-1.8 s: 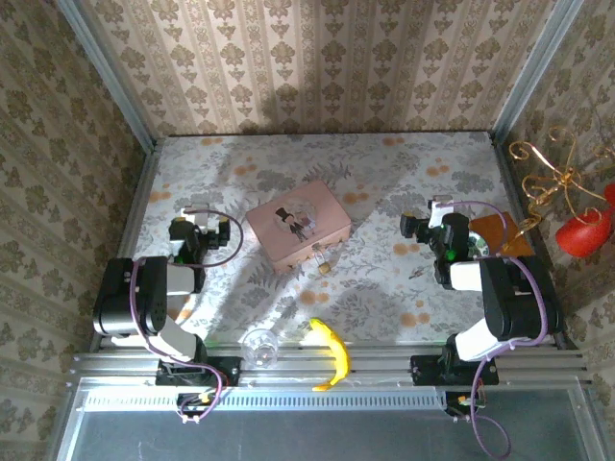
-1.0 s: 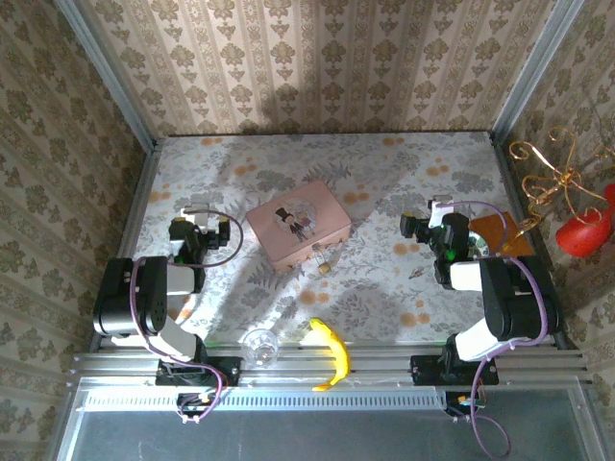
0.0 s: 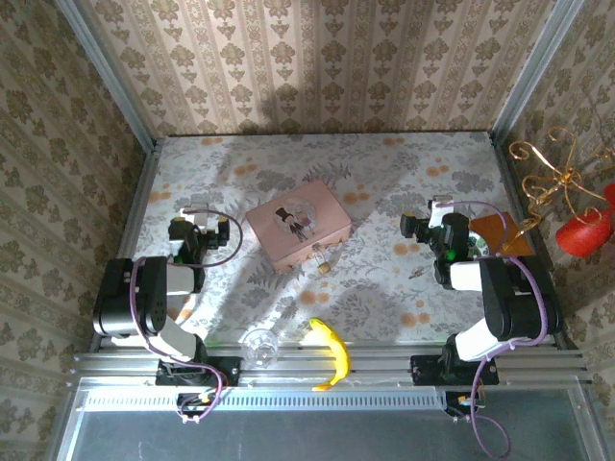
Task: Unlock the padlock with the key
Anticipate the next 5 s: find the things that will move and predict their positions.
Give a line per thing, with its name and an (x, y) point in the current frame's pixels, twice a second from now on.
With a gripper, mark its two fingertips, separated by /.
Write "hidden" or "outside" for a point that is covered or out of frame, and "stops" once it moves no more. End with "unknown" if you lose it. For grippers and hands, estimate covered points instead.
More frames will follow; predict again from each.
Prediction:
robot's left gripper: (188, 217)/(221, 218) (181, 208)/(216, 208) (175, 204)/(213, 200) (178, 207)/(213, 199) stops
robot's right gripper: (408, 213)/(440, 212) (408, 208)/(443, 207) (422, 226)/(445, 227) (426, 265)/(437, 269) (422, 272)/(432, 278) (416, 270)/(426, 275) stops

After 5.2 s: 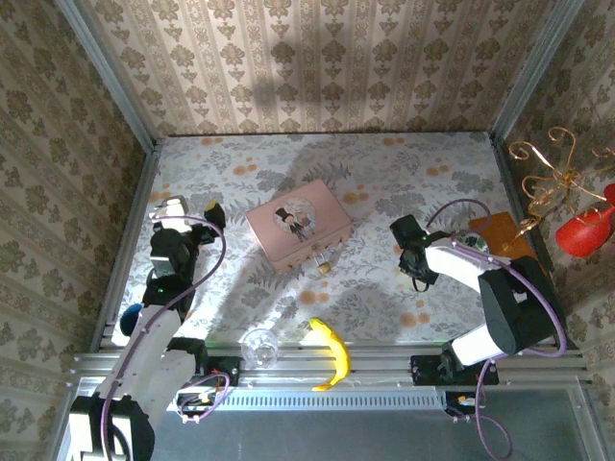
robot's left gripper: (176, 210)/(212, 202) (176, 210)/(212, 202) (175, 210)/(211, 202) (175, 210)/(211, 202) (178, 211)/(213, 204) (226, 199)/(258, 201) (289, 209)/(306, 217) (309, 203)/(320, 213) (329, 211)/(333, 218) (334, 211)/(336, 215) (334, 214)/(334, 214)
robot's right gripper: (416, 268)/(424, 272) (416, 264)/(426, 270) (414, 270)/(419, 273) (398, 264)/(398, 265) (378, 257)/(378, 257) (355, 232)/(356, 232) (343, 211)/(343, 211) (338, 210)/(338, 210) stops

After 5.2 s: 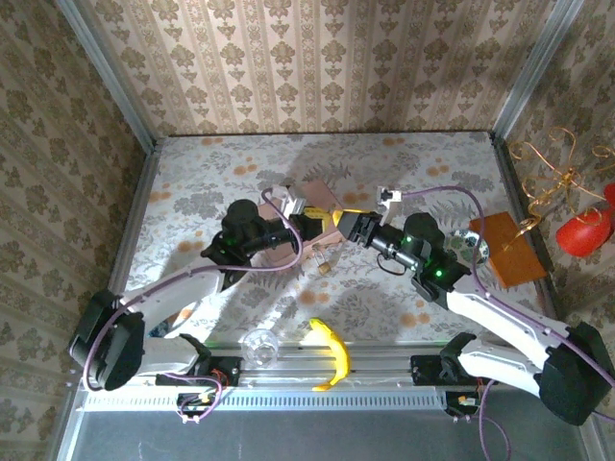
small silver key: (332, 213) (326, 229) (322, 250) (323, 253) (325, 252) (326, 249) (325, 244) (325, 240) stops
robot's left gripper: (330, 216)/(330, 216) (320, 236)/(320, 236) (317, 253)/(317, 253) (319, 257)/(319, 257) (320, 254)/(320, 254) (314, 240)/(316, 253) (310, 228)/(312, 241) (320, 236)/(320, 252) (321, 233)/(322, 247) (322, 232)/(323, 243) (324, 239)/(324, 240)
robot's right gripper: (335, 213)/(343, 213) (353, 222)/(364, 214) (341, 243)/(347, 234) (327, 248)/(330, 242) (325, 250)/(326, 246) (328, 245)/(328, 245) (328, 238)/(328, 238) stops

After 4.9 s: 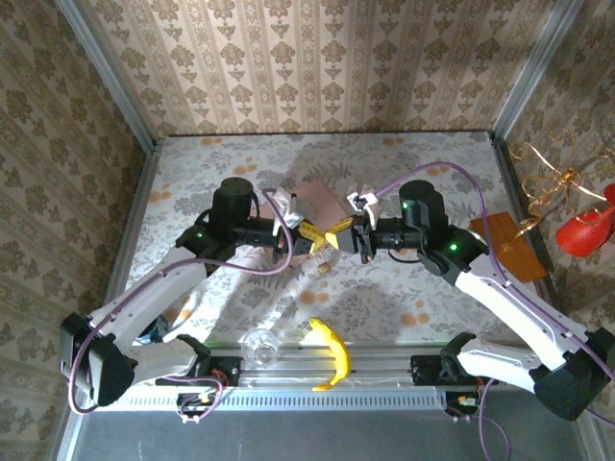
small silver key: (325, 239) (324, 238) (323, 233) (325, 226) (323, 223) (325, 223) (326, 224) (328, 224) (339, 213) (339, 206) (337, 206)
robot's left gripper: (324, 239)/(324, 240) (323, 242)/(323, 243) (317, 231)/(317, 231) (324, 223)/(324, 223) (323, 221)/(323, 222) (322, 221)/(322, 221) (321, 221)/(321, 221) (317, 213)/(320, 226) (275, 175)/(288, 190) (314, 195)/(318, 204) (330, 204)/(331, 212)
robot's right gripper: (327, 235)/(327, 235) (324, 241)/(332, 227) (335, 223)/(348, 218) (326, 228)/(335, 228) (321, 221)/(324, 222) (322, 222)/(324, 222) (328, 226)/(328, 226) (334, 222)/(334, 222) (347, 216)/(347, 216) (345, 207)/(345, 207) (342, 205)/(342, 205)

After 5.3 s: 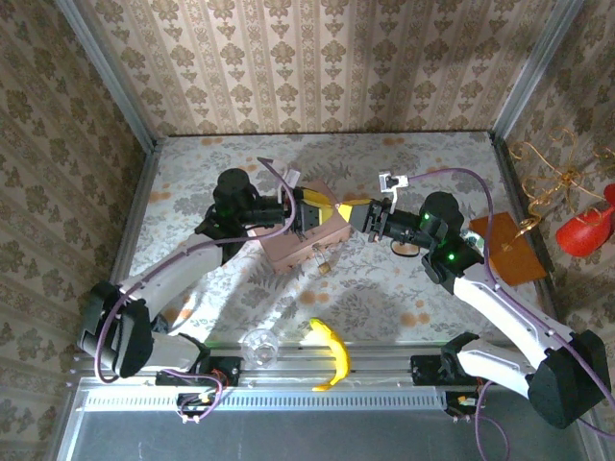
small silver key: (336, 206) (334, 206) (333, 207) (333, 207) (334, 207) (328, 217) (329, 244) stops
robot's left gripper: (331, 203)/(332, 211) (331, 202)/(332, 204) (329, 199)/(329, 202) (331, 201)/(331, 205) (331, 205)/(331, 205) (327, 216)/(327, 217) (326, 241)/(326, 241) stops
robot's right gripper: (341, 207)/(341, 207) (338, 210)/(338, 210) (338, 210)/(338, 210) (338, 210)/(338, 210) (338, 209)/(338, 209) (348, 220)/(357, 211) (346, 228)/(353, 223) (330, 242)/(336, 235) (331, 242)/(337, 236) (333, 241)/(339, 236) (343, 244)/(353, 238)

